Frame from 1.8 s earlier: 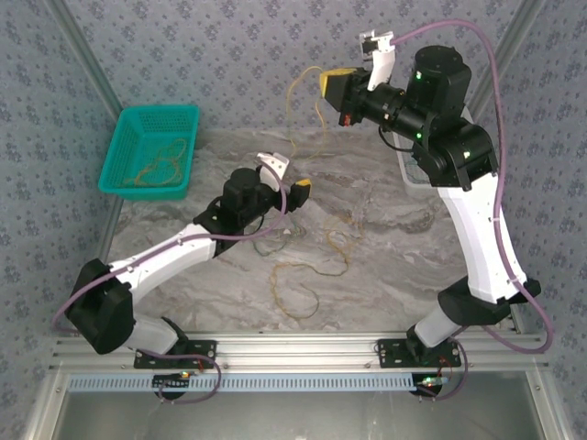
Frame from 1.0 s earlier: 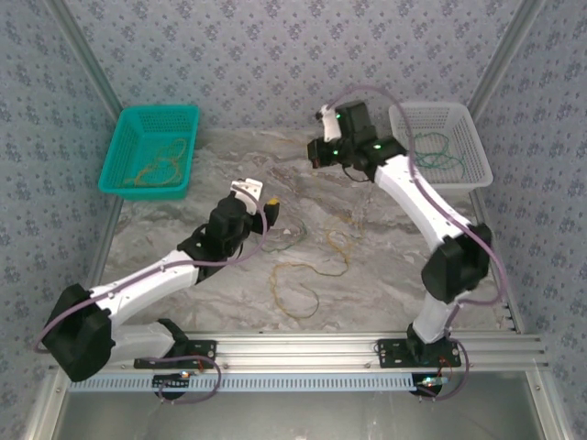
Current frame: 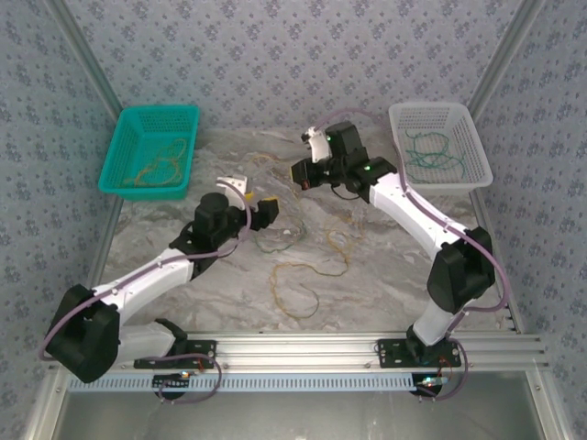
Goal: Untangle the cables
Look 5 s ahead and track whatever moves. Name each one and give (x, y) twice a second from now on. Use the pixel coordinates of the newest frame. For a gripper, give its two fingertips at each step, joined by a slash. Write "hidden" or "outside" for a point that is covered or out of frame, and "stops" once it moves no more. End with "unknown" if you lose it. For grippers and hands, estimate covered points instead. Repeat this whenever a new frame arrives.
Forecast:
thin yellow cable: (280, 174) (266, 193) (262, 201) (261, 207) (254, 217) (244, 222) (241, 221) (249, 218) (253, 225) (249, 232) (245, 234)
thin green cable: (282, 240) (280, 240) (279, 240) (279, 240) (278, 240) (276, 241) (278, 228) (287, 208) (289, 223) (286, 254) (286, 253)
robot's left gripper: (254, 194)/(276, 199) (224, 188)/(244, 182) (227, 190)/(248, 182) (251, 190)/(254, 189) (238, 193)/(239, 193) (202, 205)/(203, 204) (186, 204)/(187, 204) (184, 196)/(184, 196) (208, 192)/(209, 192) (219, 193)/(220, 193) (219, 192)/(220, 192)
robot's right gripper: (291, 173)/(291, 173) (282, 199)/(282, 199) (278, 197)/(278, 197) (270, 198)/(270, 198) (270, 195)/(283, 188) (300, 206)/(308, 206) (294, 231)/(295, 231) (325, 184)/(325, 184) (322, 226)/(323, 226) (313, 225)/(335, 221) (281, 226)/(290, 222)

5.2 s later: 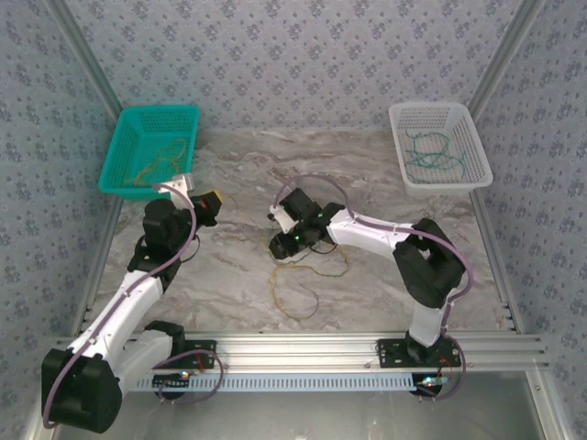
thin yellow cable: (244, 235) (241, 232) (233, 228) (231, 225) (230, 222) (222, 207) (210, 183) (214, 194) (227, 220) (238, 248) (240, 261)
thin green cable: (286, 253) (286, 246) (289, 230) (284, 242) (280, 255) (277, 259) (276, 259) (280, 261) (285, 269) (289, 267) (291, 264)
robot's left gripper: (217, 192)/(218, 192) (210, 189)/(210, 189) (177, 196)/(178, 195) (163, 199)/(164, 199) (195, 186)/(195, 186) (186, 152)/(187, 152) (168, 122)/(170, 121) (147, 110)/(148, 109) (165, 139)/(166, 139) (193, 182)/(194, 181) (203, 193)/(204, 192)
robot's right gripper: (275, 251)/(284, 246) (271, 251)/(272, 251) (279, 241)/(279, 241) (296, 242)/(297, 241) (292, 252)/(300, 243) (266, 270)/(276, 258) (259, 265)/(263, 259) (272, 273)/(273, 272) (292, 274)/(291, 268) (289, 250)/(292, 239) (306, 252)/(318, 252)

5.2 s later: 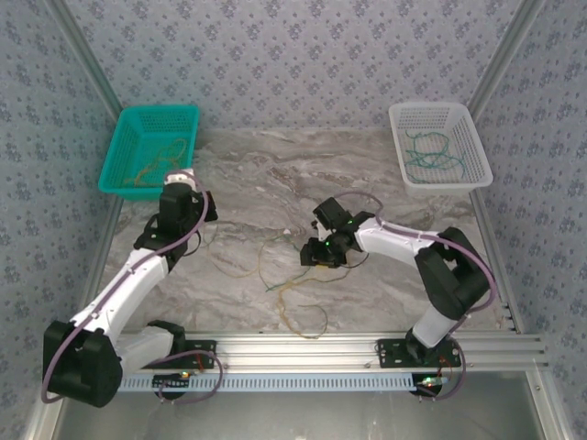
thin yellow cable: (239, 261) (237, 260) (249, 237) (254, 238) (252, 237) (250, 240) (248, 244) (246, 247) (238, 231) (233, 220) (239, 229)
thin green cable: (291, 264) (280, 274) (292, 218) (303, 212) (300, 215) (298, 215) (297, 215) (295, 214) (295, 216) (295, 215) (294, 210)
robot's left gripper: (207, 195)/(207, 194) (213, 196)/(214, 196) (218, 200)/(239, 199) (229, 186)/(246, 189) (274, 212)/(276, 213) (250, 182)/(251, 182) (242, 187)/(259, 194) (262, 208)/(272, 214) (241, 184)/(241, 184) (226, 191)/(227, 191) (248, 196)/(248, 196)
robot's right gripper: (304, 263)/(317, 265) (298, 259)/(298, 259) (305, 219)/(306, 219) (320, 214)/(320, 214) (314, 217)/(315, 217) (316, 226)/(316, 226) (318, 223)/(318, 223) (312, 220)/(312, 219) (318, 219)/(318, 219) (311, 216)/(311, 216) (311, 216)/(316, 214)

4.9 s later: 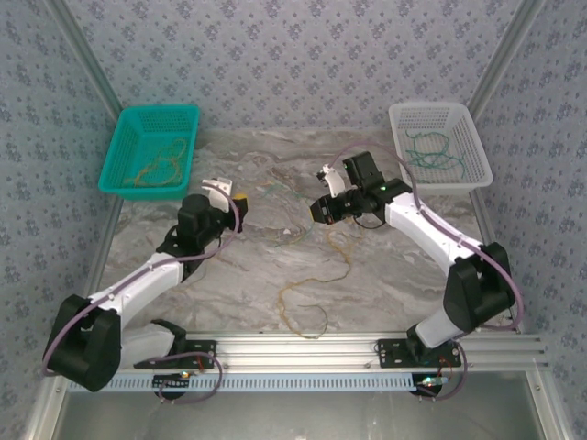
thin yellow cable: (238, 229) (241, 230) (244, 229) (245, 234) (242, 235) (240, 234) (240, 235) (240, 236) (238, 233) (232, 228) (225, 229)
thin green cable: (294, 210) (292, 212) (289, 225) (280, 229) (278, 225) (280, 223) (281, 227) (286, 231) (300, 218) (326, 192) (367, 175)
robot's left gripper: (245, 197)/(246, 197) (252, 197)/(253, 197) (258, 200)/(259, 201) (263, 205)/(263, 205) (261, 204)/(261, 205) (259, 206)/(260, 206) (260, 210)/(260, 210) (259, 212)/(260, 212) (257, 212)/(258, 213) (223, 194)/(224, 195) (193, 190)/(193, 190)
robot's right gripper: (310, 214)/(313, 213) (307, 215)/(318, 214) (286, 216)/(295, 217) (263, 220)/(271, 224) (268, 212)/(276, 217) (279, 208)/(288, 210) (280, 204)/(289, 210) (268, 213)/(274, 218) (282, 211)/(282, 211) (353, 181)/(353, 181) (409, 175)/(409, 175)

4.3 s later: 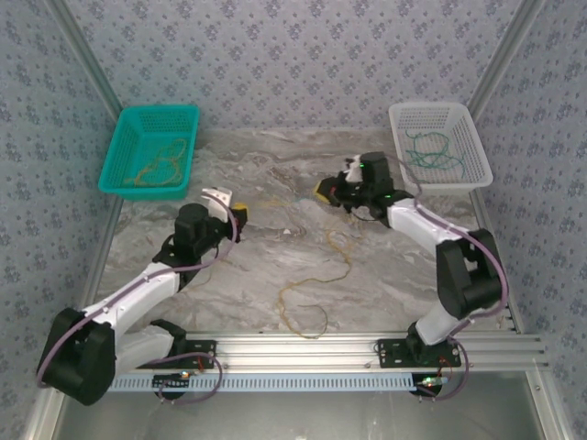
thin yellow cable: (235, 227) (228, 229) (221, 230) (215, 232) (221, 232) (211, 234) (205, 238) (205, 240) (207, 236) (211, 228) (202, 200)
thin green cable: (310, 199) (350, 181) (391, 164) (431, 147) (429, 153) (432, 156) stops
robot's left gripper: (245, 206)/(246, 207) (192, 189)/(193, 189) (204, 178)/(205, 178) (224, 173)/(224, 173) (227, 170)/(228, 170) (189, 213)/(190, 213) (180, 257)/(184, 255) (180, 283)/(205, 268) (184, 284)/(201, 272) (194, 258)/(194, 258) (186, 169)/(187, 169)
robot's right gripper: (315, 190)/(315, 190) (400, 173)/(400, 174) (406, 165)/(406, 166) (463, 116)/(464, 117) (447, 144)/(451, 147) (444, 139)/(461, 151) (377, 169)/(397, 175) (370, 176)/(390, 182) (366, 177)/(385, 183) (366, 185)/(383, 192) (362, 183)/(379, 190)

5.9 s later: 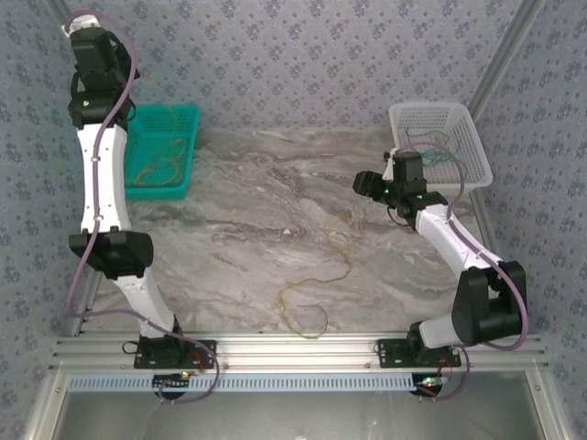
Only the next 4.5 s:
thin yellow cable: (164, 108) (165, 149) (161, 160) stops
robot's left gripper: (106, 55)/(106, 55) (153, 118)/(154, 118) (167, 150)/(167, 150) (144, 141)/(174, 131) (137, 191)/(171, 180) (213, 223)/(236, 221) (296, 237)/(313, 242) (280, 230)/(298, 233) (283, 216)/(304, 221) (322, 223)/(335, 228)
robot's right gripper: (357, 181)/(375, 187) (357, 184)/(375, 189) (357, 188)/(375, 192) (362, 194)/(386, 196) (361, 195)/(388, 195) (351, 207)/(373, 207) (348, 239)/(364, 242) (344, 230)/(345, 230) (344, 216)/(349, 216) (365, 209)/(376, 211)

